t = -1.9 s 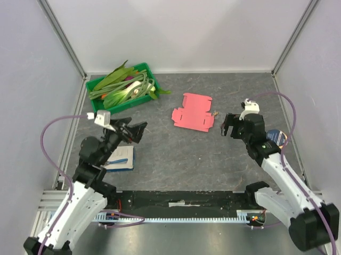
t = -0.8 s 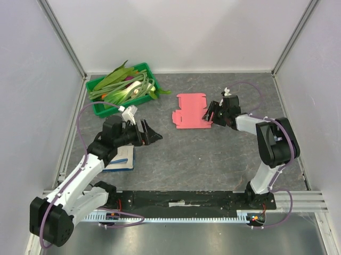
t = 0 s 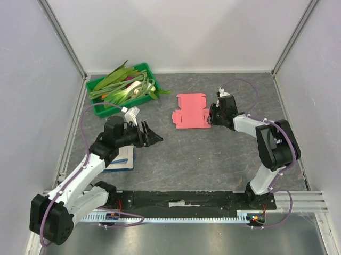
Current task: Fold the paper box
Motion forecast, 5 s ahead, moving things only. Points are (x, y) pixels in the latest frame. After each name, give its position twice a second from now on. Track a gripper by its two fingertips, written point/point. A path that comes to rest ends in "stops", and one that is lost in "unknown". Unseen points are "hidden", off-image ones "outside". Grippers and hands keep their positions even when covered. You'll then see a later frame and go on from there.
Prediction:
pink paper box: (192, 112) (184, 118) (176, 125) (169, 133) (166, 142) (169, 150) (174, 155) (172, 149) (172, 149) (174, 154) (170, 155)
robot's left gripper: (154, 139)/(162, 139) (157, 139)/(165, 139) (188, 96)/(192, 103) (188, 115)/(189, 124) (189, 127)/(189, 128) (180, 124)/(180, 124) (180, 127)/(180, 127) (179, 123)/(179, 123) (175, 128)/(178, 130) (176, 134)/(176, 134) (171, 135)/(173, 137)
robot's right gripper: (208, 120)/(214, 120) (208, 115)/(208, 115) (201, 117)/(201, 117) (194, 127)/(194, 127) (191, 128)/(191, 128) (195, 127)/(207, 121) (189, 136)/(196, 131) (189, 139)/(189, 139) (188, 140)/(188, 140) (187, 141)/(190, 136) (187, 142)/(187, 142)

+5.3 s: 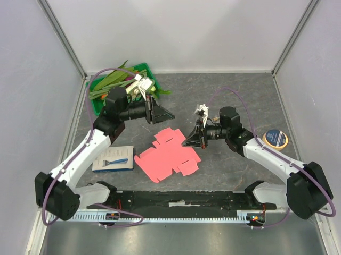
pink paper box: (168, 156) (167, 156) (167, 157) (166, 159) (165, 159) (165, 158) (166, 152) (169, 149) (180, 151) (186, 153) (187, 154)
robot's left gripper: (173, 115)/(175, 117) (176, 126)/(176, 126) (177, 132)/(177, 133) (177, 133)/(177, 134) (178, 134)/(178, 134) (172, 126)/(174, 128) (153, 132)/(154, 132) (158, 138)/(158, 138) (160, 145)/(163, 145) (169, 133)/(174, 134) (174, 129)/(177, 131)
robot's right gripper: (183, 144)/(183, 144) (181, 142)/(181, 142) (180, 142)/(180, 142) (178, 143)/(178, 143) (177, 144)/(177, 144) (177, 143)/(177, 143) (180, 139)/(180, 139) (182, 133)/(182, 133) (188, 136)/(188, 136) (192, 138)/(192, 138) (192, 138)/(192, 138)

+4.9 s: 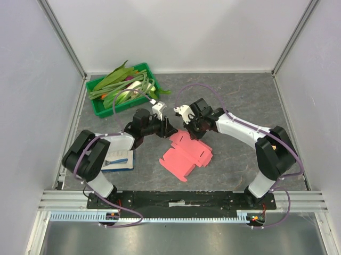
pink paper box: (186, 154) (187, 153) (187, 152) (185, 150) (184, 148) (186, 145) (182, 136) (183, 135) (183, 134) (184, 136) (188, 139)
robot's left gripper: (173, 128)/(177, 131) (175, 133)/(175, 133) (173, 131)/(173, 131) (173, 128)/(174, 129) (170, 129)/(174, 131) (169, 127)/(169, 127) (166, 124)/(166, 124) (167, 123)/(167, 123) (168, 123)/(168, 123) (168, 123)/(168, 123) (156, 138)/(161, 139)
robot's right gripper: (192, 138)/(192, 138) (191, 137)/(191, 137) (190, 135)/(190, 135) (191, 131)/(191, 131) (187, 132)/(187, 132) (186, 126)/(198, 119) (181, 112)/(194, 121) (189, 108)/(193, 118) (188, 114)/(190, 121) (189, 117)/(189, 117) (190, 121)/(190, 121)

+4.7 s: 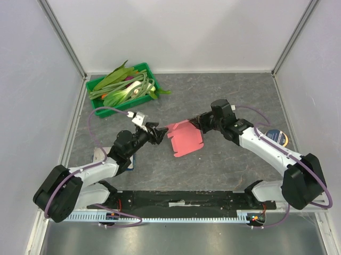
pink paper box: (185, 137) (190, 141) (194, 144) (193, 143) (193, 142) (193, 142) (192, 143) (193, 144) (194, 144) (195, 143) (196, 149)
robot's left gripper: (159, 123)/(167, 128) (157, 140)/(163, 141) (163, 145)/(165, 145) (165, 144)/(167, 144) (169, 142)/(171, 143) (163, 157)/(165, 158) (177, 152)/(181, 153) (173, 150)/(182, 148) (174, 148)/(182, 145) (179, 147)/(184, 146) (186, 142)/(191, 143)
robot's right gripper: (190, 120)/(190, 120) (190, 126)/(190, 126) (192, 132)/(192, 132) (190, 130)/(190, 130) (190, 130)/(190, 130) (189, 129)/(189, 129) (188, 130)/(188, 130) (189, 131)/(189, 131) (189, 131)/(189, 131) (190, 129)/(190, 129) (188, 136)/(188, 136)

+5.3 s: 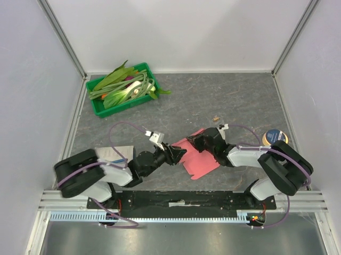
pink paper box: (197, 154) (191, 147) (190, 147) (190, 147) (190, 148) (191, 150) (193, 151) (195, 150) (194, 148) (193, 149) (190, 148)
robot's left gripper: (181, 147)/(186, 149) (163, 148)/(170, 151) (160, 152)/(168, 154) (172, 148)/(172, 148) (172, 144)/(172, 144) (173, 145)/(173, 145) (175, 146)/(175, 146) (175, 145)/(175, 145) (171, 142)/(171, 142) (174, 145)/(175, 145) (170, 148)/(173, 149)
robot's right gripper: (187, 138)/(187, 138) (185, 132)/(185, 132) (184, 132)/(184, 132) (185, 133)/(185, 133) (186, 136)/(186, 136) (188, 137)/(188, 137) (185, 136)/(185, 137) (186, 137)/(186, 137) (182, 134)/(182, 134) (184, 136)/(184, 136) (181, 136)/(181, 136)

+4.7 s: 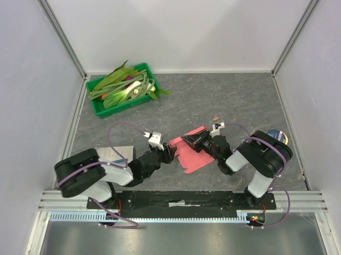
robot's left gripper: (171, 146)/(176, 147) (167, 152)/(172, 154) (167, 152)/(173, 152) (171, 145)/(177, 143) (170, 146)/(175, 144) (173, 144)/(175, 143) (178, 141)/(179, 141) (173, 145)/(178, 145) (176, 135)/(176, 135) (174, 133)/(174, 133) (169, 134)/(171, 135)
robot's right gripper: (182, 137)/(182, 137) (180, 134)/(180, 134) stops

